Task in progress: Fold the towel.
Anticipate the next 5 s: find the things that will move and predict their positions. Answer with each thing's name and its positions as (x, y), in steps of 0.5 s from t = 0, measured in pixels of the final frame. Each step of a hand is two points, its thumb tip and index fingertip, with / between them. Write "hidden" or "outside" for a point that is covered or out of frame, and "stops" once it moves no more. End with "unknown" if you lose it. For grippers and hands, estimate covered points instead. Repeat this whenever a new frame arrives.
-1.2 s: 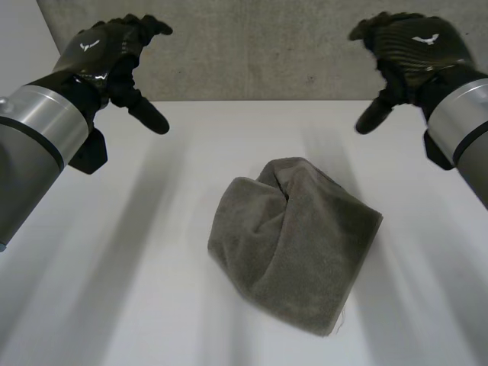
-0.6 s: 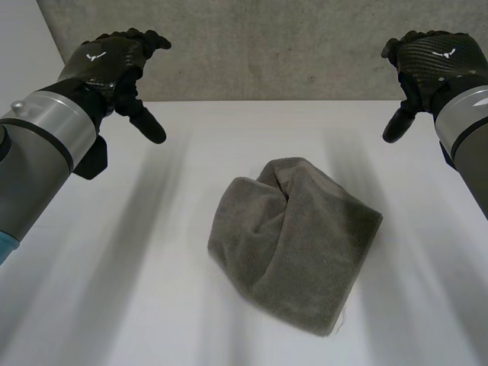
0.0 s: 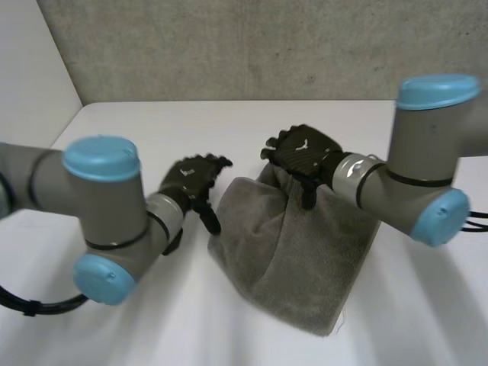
gray towel: (294, 242) (299, 237) (290, 275) (285, 288) (289, 280) (305, 268) (278, 34) (270, 209) (288, 228) (293, 235) (288, 229)
left robot hand: (216, 231)/(231, 164) (224, 217)/(236, 195) (202, 260)/(220, 229) (186, 302)/(212, 257) (184, 253)/(218, 188) (169, 249)/(185, 232) (134, 72)/(140, 44) (170, 242)/(181, 219) (170, 258)/(185, 229) (167, 258)/(183, 223) (162, 239)/(176, 208)
right robot hand: (308, 205)/(262, 156) (324, 223)/(300, 206) (342, 309)/(297, 277) (324, 265)/(285, 223) (357, 236)/(332, 208) (404, 226)/(380, 201) (419, 52)/(412, 23) (417, 229)/(386, 195) (398, 232)/(361, 179) (306, 241)/(280, 212) (304, 234)/(284, 215)

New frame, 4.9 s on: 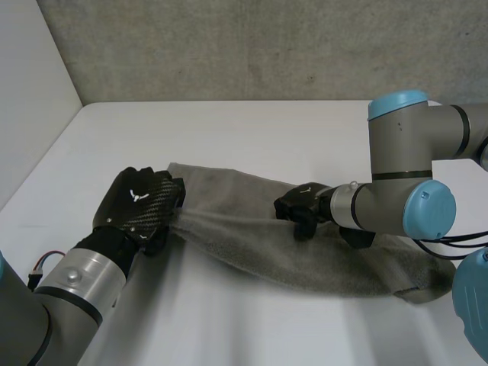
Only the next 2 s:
gray towel: (292, 235) (272, 204) (255, 181) (256, 186) (257, 187)
left robot hand: (163, 242)/(178, 210) (159, 226)/(172, 199) (154, 216)/(165, 192) (147, 222)/(157, 200) (146, 225)/(156, 202)
right robot hand: (300, 235)/(281, 217) (320, 231)/(298, 210) (340, 227)/(319, 205) (363, 226)/(349, 207) (384, 220)/(372, 204)

